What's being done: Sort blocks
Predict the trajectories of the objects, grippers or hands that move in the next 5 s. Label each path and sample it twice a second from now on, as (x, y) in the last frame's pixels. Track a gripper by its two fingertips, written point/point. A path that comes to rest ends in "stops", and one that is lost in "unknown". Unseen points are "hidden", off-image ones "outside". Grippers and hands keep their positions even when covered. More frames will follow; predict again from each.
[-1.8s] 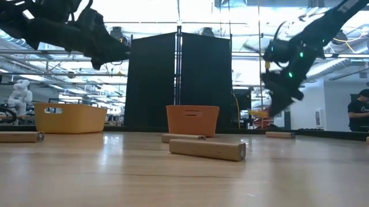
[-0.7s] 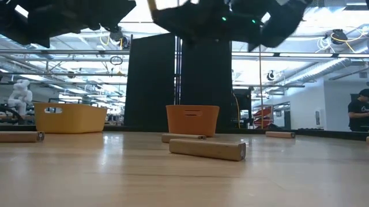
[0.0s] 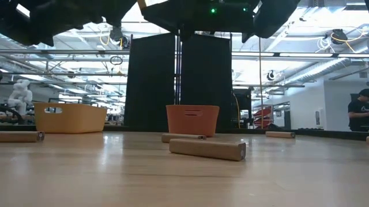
yellow block: (141, 2) (142, 2) (135, 5) (136, 7) (137, 8) (114, 34) (84, 67) hidden hidden hidden hidden
robot's left gripper: outside outside (152, 3)/outside (151, 1)/outside outside (139, 34)/(140, 32) (88, 76)/(92, 77) (88, 92)/(97, 94) (107, 81)/(113, 78) (118, 33)/(107, 16) (89, 23)/(66, 1)
robot's right gripper: (143, 12)/(144, 15) (144, 15)/(146, 19) (138, 18)/(140, 21) (138, 18)/(140, 21) (138, 16)/(141, 21) (148, 54)/(157, 53) (153, 64)/(161, 60) (150, 58)/(159, 54) (149, 55)/(158, 52) (152, 73)/(162, 79) (173, 85)/(186, 91)

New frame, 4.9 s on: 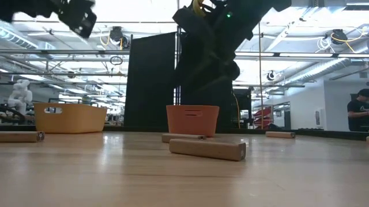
yellow block: hidden hidden hidden hidden hidden hidden (81, 66) (81, 81) hidden hidden hidden
robot's left gripper: (91, 3)/outside (3, 42)/outside outside outside outside outside (86, 63)/(89, 63) (84, 85)/(88, 86) (75, 110)/(80, 111) (76, 104)/(82, 106) (82, 81)/(81, 73)
robot's right gripper: (173, 87)/(186, 93) (170, 78)/(182, 86) (175, 91)/(187, 99) (170, 76)/(183, 91) (174, 74)/(185, 88) (175, 74)/(185, 88) (171, 77)/(182, 89) (173, 80)/(182, 90) (173, 80)/(183, 91) (175, 82)/(187, 94) (173, 90)/(186, 100)

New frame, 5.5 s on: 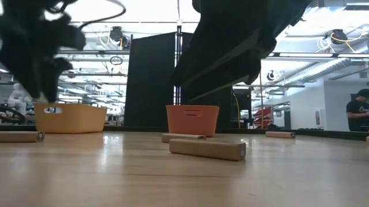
plain wooden block: (20, 137) (20, 137) (21, 136) hidden hidden hidden hidden hidden hidden (298, 23) hidden
robot's left gripper: (53, 101)/(38, 99) (33, 126)/(13, 125) (30, 143)/(9, 147) (27, 140)/(18, 141) outside outside outside outside outside (85, 7)/outside (89, 19)/outside
robot's right gripper: (173, 84)/(186, 97) (172, 84)/(185, 97) (172, 84)/(186, 97) (170, 83)/(185, 94) (135, 21)/(153, 45) outside outside outside outside outside outside

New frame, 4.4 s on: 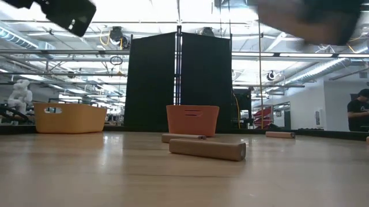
plain wooden block: (208, 149) (208, 149) (208, 149) (208, 149) (208, 149) (208, 149) (208, 149) (212, 134) (216, 113) hidden hidden
robot's left gripper: (89, 7)/outside (89, 18)/outside (87, 20)/outside (88, 22)/outside (89, 22)/outside (85, 35)/(41, 11) (87, 33)/(43, 8) (90, 34)/(50, 11) (90, 35)/(51, 13) (92, 36)/(55, 13) (97, 35)/(62, 14)
robot's right gripper: (297, 24)/(296, 40) outside outside outside (225, 42)/(231, 63) (189, 123)/(201, 130) (195, 136)/(207, 138) (199, 159)/(209, 157) (233, 61)/(236, 69) outside outside

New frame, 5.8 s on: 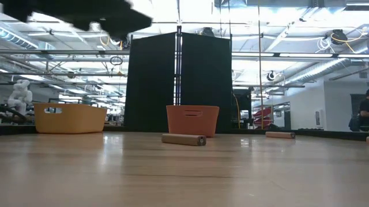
plain wooden block: (280, 135) (280, 135) (280, 135) (280, 135) (280, 135) (276, 129) (257, 99) (294, 56) hidden hidden hidden
robot's left gripper: (148, 22)/(129, 10) (174, 3)/outside outside (171, 10)/(161, 1) (171, 19)/(161, 10) (171, 17)/(161, 8) (171, 20)/(161, 12) (161, 11)/(145, 1) outside outside outside
robot's right gripper: outside (331, 90)/(344, 90) (282, 118)/(290, 117) (276, 128)/(283, 126) (278, 134)/(285, 134) (285, 143)/(290, 142) (256, 113)/(259, 114) (292, 55)/(298, 60) outside outside outside

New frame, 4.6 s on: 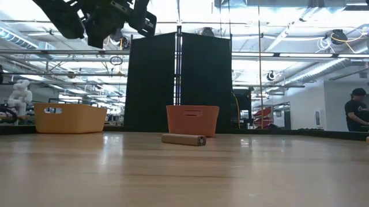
plain wooden block: (184, 139) (184, 139) (184, 139) (184, 139) (184, 139) (184, 139) (184, 139) (184, 139) (183, 133) (206, 91) (349, 6)
robot's left gripper: outside outside outside outside (151, 12)/outside (131, 68)/(124, 63) (127, 52)/(118, 47) (125, 49)/(115, 43) (123, 51)/(113, 45) (123, 52)/(112, 46) (121, 54)/(110, 48)
robot's right gripper: outside outside outside outside (240, 56)/(253, 64) (168, 90)/(181, 98) (167, 118)/(181, 119) (172, 132)/(186, 130) (178, 146)/(188, 144) (182, 94)/(187, 97) outside/(357, 7)

